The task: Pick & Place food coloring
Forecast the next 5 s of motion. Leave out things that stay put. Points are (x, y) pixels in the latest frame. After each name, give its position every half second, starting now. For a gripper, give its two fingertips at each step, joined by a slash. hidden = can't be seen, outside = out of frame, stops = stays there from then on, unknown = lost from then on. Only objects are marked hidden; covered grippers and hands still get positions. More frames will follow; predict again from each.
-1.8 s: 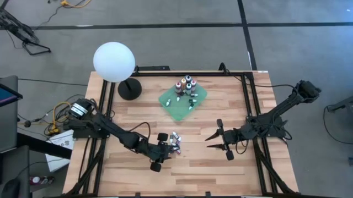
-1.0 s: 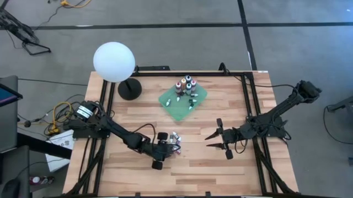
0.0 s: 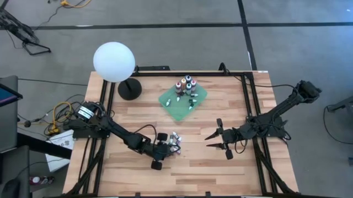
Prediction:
robot's left gripper: (170, 151)/(170, 154) (175, 153)/(174, 156) (177, 137)/(177, 139) (178, 112)/(178, 114) (172, 94)/(172, 96) (172, 90)/(172, 93) (171, 89)/(171, 91) (171, 89)/(171, 91) (171, 88)/(171, 92) (170, 88)/(170, 92) (176, 102)/(175, 106)

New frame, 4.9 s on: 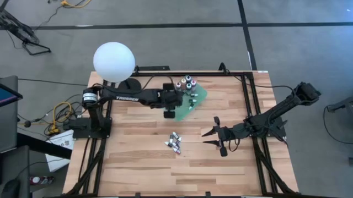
robot's left gripper: (174, 98)/(175, 102) (174, 108)/(173, 113) (158, 106)/(159, 112) (156, 106)/(157, 111) (162, 122)/(161, 127) (164, 128)/(163, 133) (164, 134)/(163, 139) (166, 132)/(165, 137) (163, 143)/(161, 148) (159, 141)/(157, 146) (153, 140)/(152, 145)
robot's right gripper: (203, 142)/(202, 137) (203, 142)/(202, 137) (202, 140)/(201, 135) (200, 134)/(199, 129) stops

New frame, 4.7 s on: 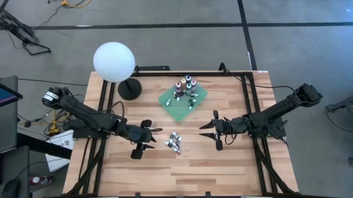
robot's left gripper: (156, 142)/(155, 147) (153, 142)/(152, 147) (165, 143)/(164, 148) (170, 141)/(168, 146) (170, 142)/(168, 146) (169, 141)/(168, 146) (169, 141)/(168, 146) (169, 142)/(168, 146) (169, 142)/(168, 146) (168, 144)/(168, 146) (166, 140)/(165, 142)

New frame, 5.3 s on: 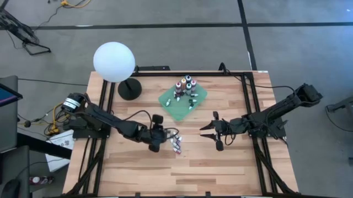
small dark food coloring bottle: (167, 136) hidden hidden hidden hidden hidden hidden hidden hidden (167, 99) (167, 99)
robot's left gripper: (167, 130)/(167, 132) (172, 106)/(172, 109) (169, 95)/(169, 97) (170, 97)/(170, 99) (173, 94)/(172, 96) (172, 94)/(171, 96) (173, 93)/(171, 96) (172, 94)/(171, 98) (178, 111)/(176, 115) (170, 120)/(168, 125) (161, 133)/(160, 138)

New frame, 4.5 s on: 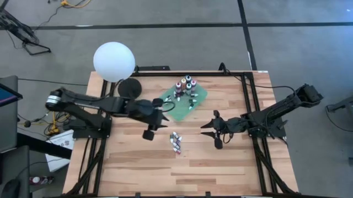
robot's left gripper: (169, 121)/(168, 125) (161, 133)/(160, 138) (159, 137)/(158, 142) (159, 135)/(159, 140) (163, 143)/(161, 148) (171, 139)/(170, 143) (172, 131)/(171, 134) (171, 130)/(170, 132) (170, 135)/(170, 138) (169, 142)/(168, 144) (167, 145)/(166, 148)

